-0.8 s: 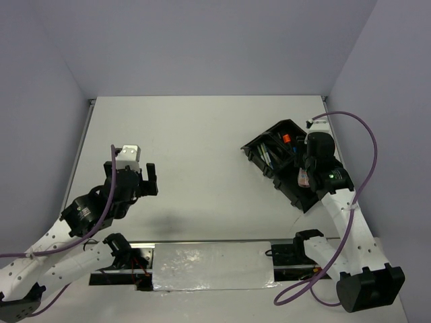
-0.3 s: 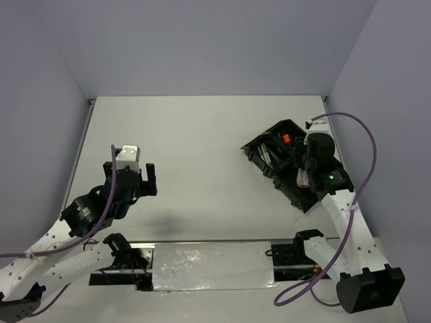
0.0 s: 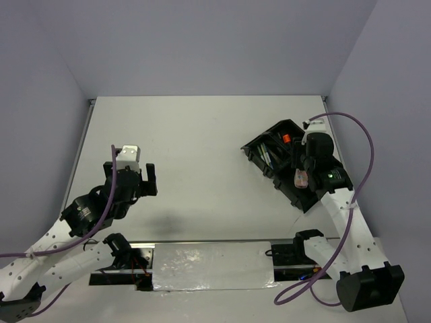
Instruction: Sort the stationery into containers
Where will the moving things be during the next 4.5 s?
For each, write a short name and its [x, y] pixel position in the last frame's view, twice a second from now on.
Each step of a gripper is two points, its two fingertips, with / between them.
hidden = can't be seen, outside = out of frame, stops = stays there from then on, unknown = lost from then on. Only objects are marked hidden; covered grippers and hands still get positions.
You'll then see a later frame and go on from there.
pink-capped clear bottle: [301, 174] [300, 175] [301, 172] [303, 173] [300, 179] [297, 184] stops
robot's left gripper: [129, 175]/[156, 176] [130, 175]/[157, 176] [130, 175]/[157, 177] [131, 175]/[158, 177] [131, 175]/[158, 177] [130, 175]/[157, 177] [96, 179]/[124, 169] [61, 183]/[89, 171] [42, 201]/[69, 188] [53, 199]/[82, 188]
robot's right gripper: [296, 155]/[309, 155] [293, 159]/[305, 159] [296, 155]/[309, 154] [299, 156]/[311, 156] [293, 157]/[313, 157] [286, 154]/[310, 155] [284, 150]/[309, 148] [325, 189]/[357, 186] [332, 198]/[365, 199] [329, 197]/[361, 197]

